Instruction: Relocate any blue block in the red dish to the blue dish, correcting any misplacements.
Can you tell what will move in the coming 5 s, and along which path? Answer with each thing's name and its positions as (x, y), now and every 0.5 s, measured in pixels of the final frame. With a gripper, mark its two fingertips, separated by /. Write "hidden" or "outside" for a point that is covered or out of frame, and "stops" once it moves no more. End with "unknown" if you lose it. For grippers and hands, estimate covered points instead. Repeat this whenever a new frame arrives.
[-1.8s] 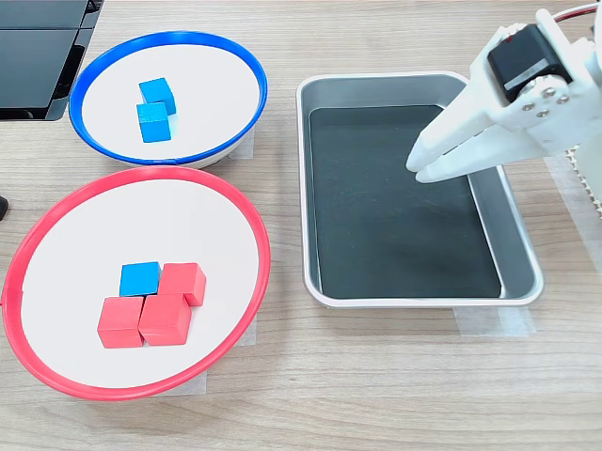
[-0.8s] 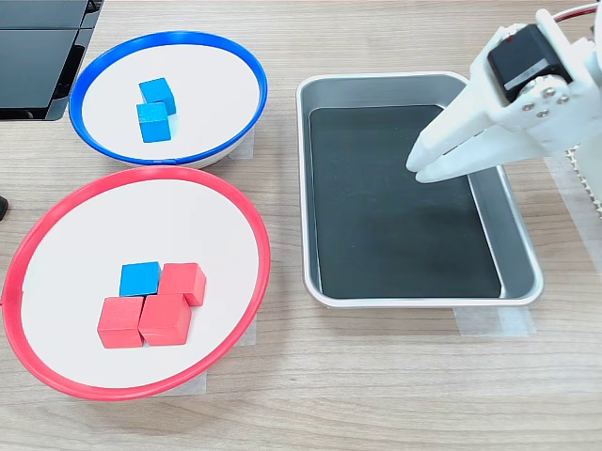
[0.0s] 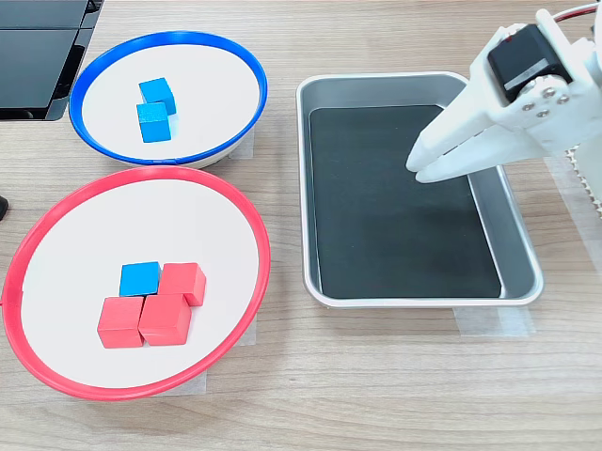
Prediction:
gripper: (398, 200)/(398, 200) (398, 200)/(398, 200) (385, 193)/(385, 193) (311, 127)/(311, 127) (206, 117)/(208, 115) (122, 185)/(126, 183) (143, 286)/(153, 273) (142, 276)/(156, 258) (144, 287)/(158, 269) (145, 307)/(160, 286) (151, 317)/(165, 295)

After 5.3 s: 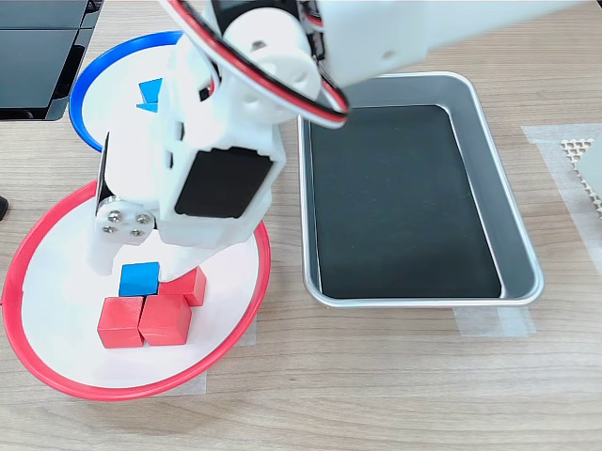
blue block: (140, 280) (138, 280) (135, 281) (136, 283) (136, 285) (136, 281) (139, 280) (138, 287) (94, 261) (136, 75) (223, 62)
red block: (182, 284) (182, 288) (181, 292) (180, 305) (178, 312) (177, 303) (177, 303) (178, 307) (177, 295) stops
red block: (165, 319) (163, 323) (162, 327) (157, 337) (153, 342) (157, 340) (157, 340) (153, 340) (158, 331) stops
gripper: (159, 316)/(173, 294) (152, 285)/(167, 266) (146, 307)/(164, 284) (159, 323)/(176, 295) (157, 334)/(173, 307) (153, 318)/(169, 294) (150, 315)/(160, 299) (146, 326)/(147, 324) (102, 309)/(103, 307) (137, 128)/(138, 127) (222, 105)/(223, 105)

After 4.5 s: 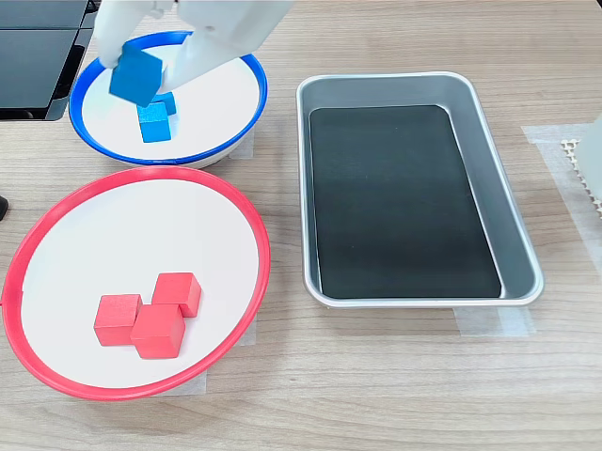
blue block: (136, 75) (223, 62) (219, 76) (194, 86) (197, 102) (187, 116) stops
gripper: (137, 128)/(138, 127) (222, 105)/(223, 105) (218, 112)/(219, 111) (193, 121)/(194, 120) (199, 142)/(204, 137) (199, 141)/(206, 134) (242, 107)/(242, 107) (343, 154)/(343, 154) (368, 178)/(368, 178) (377, 180)/(377, 180) (381, 187)/(381, 186)

